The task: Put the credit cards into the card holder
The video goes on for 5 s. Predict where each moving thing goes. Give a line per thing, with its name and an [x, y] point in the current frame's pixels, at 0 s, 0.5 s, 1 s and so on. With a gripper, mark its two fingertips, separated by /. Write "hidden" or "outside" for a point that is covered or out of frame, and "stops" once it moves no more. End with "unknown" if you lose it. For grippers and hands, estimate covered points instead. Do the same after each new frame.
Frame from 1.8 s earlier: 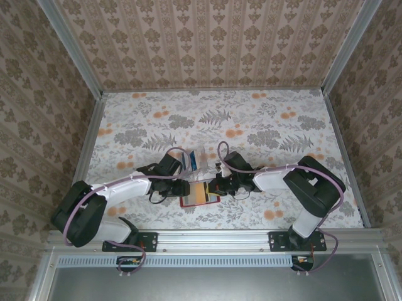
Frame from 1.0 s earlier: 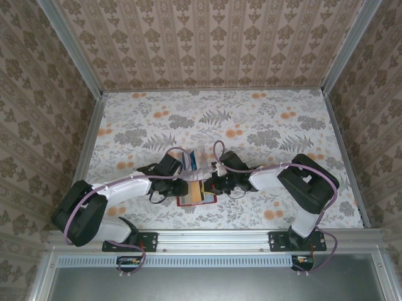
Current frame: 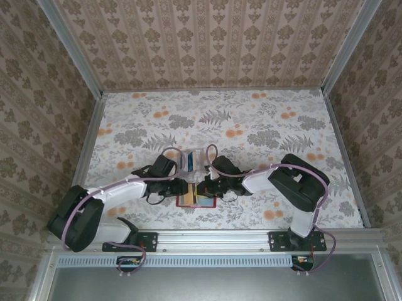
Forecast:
red card holder: [196, 195] [198, 197] [200, 199] stops
robot's left gripper: [178, 191]/[186, 190] [179, 194]/[185, 192] [181, 200]/[186, 199] [184, 203]/[188, 201] [184, 203]/[189, 201] [185, 203]/[190, 201] [185, 203]/[190, 201] [185, 203]/[191, 201] [183, 199]/[189, 196] [179, 195]/[185, 192] [177, 193]/[184, 190]
robot's right gripper: [196, 194]/[196, 194] [195, 195]/[198, 196] [194, 197]/[199, 198] [193, 198]/[198, 199] [206, 197]/[215, 198] [208, 200]/[217, 201] [208, 199]/[214, 199] [205, 198]/[208, 198] [196, 197]/[203, 197] [199, 197]/[206, 197] [197, 173]/[206, 173]

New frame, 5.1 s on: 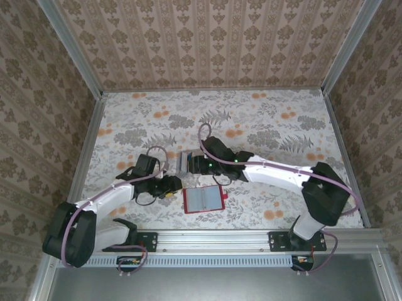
clear plastic card box: [190, 163] [189, 163] [187, 162] [184, 162] [184, 163] [184, 163] [184, 163] [182, 163] stops
robot's left gripper: [175, 191]/[182, 188] [170, 190]/[177, 185] [171, 190]/[178, 186] [171, 191]/[177, 186] [171, 192]/[178, 187] [171, 192]/[178, 188] [171, 192]/[178, 188] [171, 191]/[177, 186] [168, 187]/[174, 182] stops
robot's right gripper: [191, 166]/[201, 166] [185, 162]/[196, 161] [183, 162]/[190, 162] [183, 160]/[187, 161] [182, 159]/[186, 159] [183, 158]/[193, 158] [180, 159]/[190, 159] [175, 162]/[185, 163] [172, 160]/[179, 161] [178, 161]/[188, 162] [174, 163]/[185, 162]

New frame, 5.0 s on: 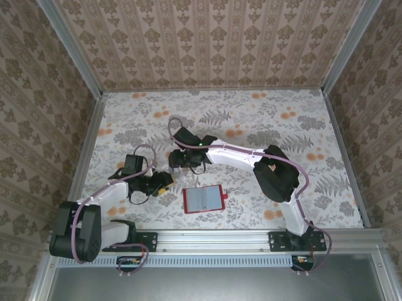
clear plastic card box: [180, 164] [179, 164] [177, 164] [175, 164] [172, 164] [171, 164] [173, 163] [174, 162] stops
gold card with black stripe: hidden hidden [176, 161] [176, 160] [181, 159] [186, 160] [195, 176] [204, 191] [205, 197] [200, 198] [198, 198]
robot's left gripper: [168, 187]/[173, 182] [168, 187]/[173, 182] [168, 188]/[173, 183] [168, 189]/[173, 184] [168, 189]/[173, 184] [170, 191]/[177, 186] [178, 196]/[186, 193] [183, 198]/[188, 196] [185, 197]/[189, 195] stops
robot's right gripper: [174, 163]/[185, 162] [173, 162]/[181, 163] [171, 161]/[178, 163] [174, 162]/[176, 162] [178, 161]/[178, 161] [194, 159]/[194, 159] [215, 190]/[215, 190] [214, 195]/[214, 195] [212, 195]/[213, 195] [206, 198]/[206, 198] [199, 198]/[203, 199]

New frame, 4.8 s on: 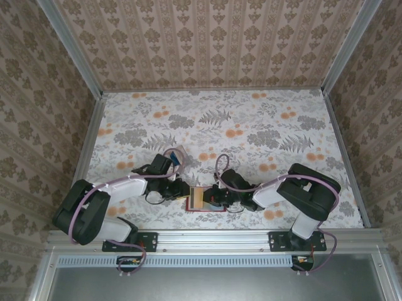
red card holder: [206, 199] [207, 199] [207, 199] [207, 199] [207, 199] [208, 199] [211, 199] [216, 198] [220, 198] stops
robot's left gripper: [187, 196]/[190, 194] [186, 196]/[190, 195] [185, 201]/[191, 198] [186, 201]/[193, 199] [186, 201]/[193, 199] [187, 201]/[193, 199] [196, 194]/[200, 193] [211, 194]/[218, 193] [215, 194]/[226, 193] [209, 188]/[216, 188] [216, 191]/[226, 191]
robot's right gripper: [201, 199]/[202, 199] [205, 193]/[213, 195] [226, 196]/[237, 197] [233, 191]/[243, 192] [235, 193]/[242, 194] [236, 194]/[237, 194] [229, 195]/[229, 195] [230, 195]/[230, 195] [234, 194]/[234, 194] [230, 191]/[231, 191] [230, 192]/[230, 192]

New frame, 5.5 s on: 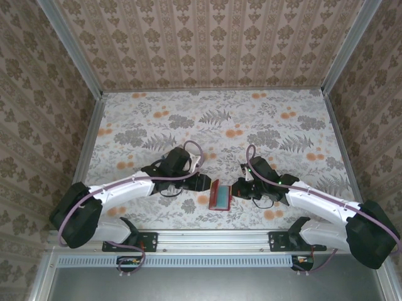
red card holder: [220, 196] [220, 198] [224, 198] [224, 198] [224, 198] [224, 200] [223, 202] [222, 204] [224, 207] [228, 202] [225, 203]
robot's left gripper: [205, 184]/[211, 185] [210, 195]/[216, 197] [214, 195]/[220, 197] [215, 195]/[221, 197] [215, 195]/[220, 197] [215, 195]/[220, 196] [215, 194]/[220, 195] [216, 194]/[221, 194] [216, 193]/[222, 193] [204, 193]/[211, 193] [205, 195]/[213, 196]
robot's right gripper: [231, 192]/[232, 192] [231, 194]/[231, 194] [230, 195]/[231, 195] [228, 195]/[229, 195] [227, 195]/[227, 195] [226, 197]/[226, 197] [224, 197]/[225, 197] [224, 201]/[224, 201] [227, 205]/[228, 205] [225, 184]/[226, 184] [225, 187]/[225, 187]

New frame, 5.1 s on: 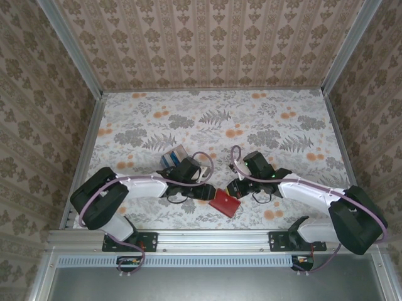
red card holder: [225, 203] [225, 204] [226, 206] [227, 208] [226, 202] [224, 189] [225, 181] [226, 174] stops
robot's left gripper: [206, 194]/[214, 196] [206, 194]/[214, 196] [210, 197]/[218, 202] [211, 200]/[216, 213] [218, 196]/[221, 212] [216, 188]/[220, 205] [216, 180]/[222, 194] [217, 172]/[225, 182] stops
robot's right gripper: [227, 190]/[227, 190] [227, 197]/[227, 197] [227, 202]/[227, 201] [227, 198]/[228, 198] [227, 192]/[228, 192] [222, 164]/[222, 164] [234, 158]/[234, 158] [227, 165]/[227, 165] [229, 167]/[229, 167] stops

